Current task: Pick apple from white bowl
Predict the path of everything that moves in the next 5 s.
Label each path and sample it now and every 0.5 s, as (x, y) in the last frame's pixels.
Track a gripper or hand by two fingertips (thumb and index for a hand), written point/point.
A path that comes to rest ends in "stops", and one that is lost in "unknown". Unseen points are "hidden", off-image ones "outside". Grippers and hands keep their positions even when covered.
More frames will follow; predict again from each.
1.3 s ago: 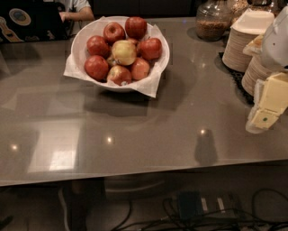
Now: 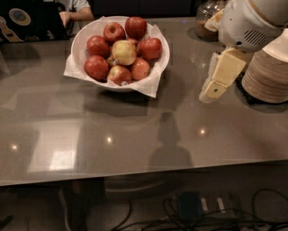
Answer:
robot gripper: (203, 100)/(206, 26) (175, 84)/(183, 17) (153, 74)/(165, 14) (139, 69)/(153, 15) (139, 68)/(152, 14) (130, 64)/(141, 18) (120, 62)/(130, 26) (119, 63)/(128, 31) (119, 65)/(127, 37) (119, 65)/(126, 38) (119, 64)/(126, 40)
person's hand: (61, 16)/(64, 27) (61, 16)/(65, 27) (62, 17)/(64, 24) (62, 17)/(63, 20) stops

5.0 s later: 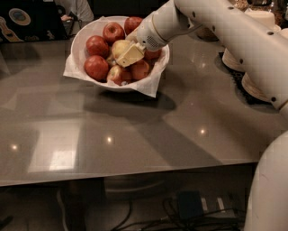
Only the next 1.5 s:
yellow-green apple: (124, 52) (123, 52) (122, 47) (120, 41)
robot gripper: (119, 64)/(126, 40) (119, 64)/(126, 40) (118, 60)/(124, 35) (116, 55)/(123, 29)

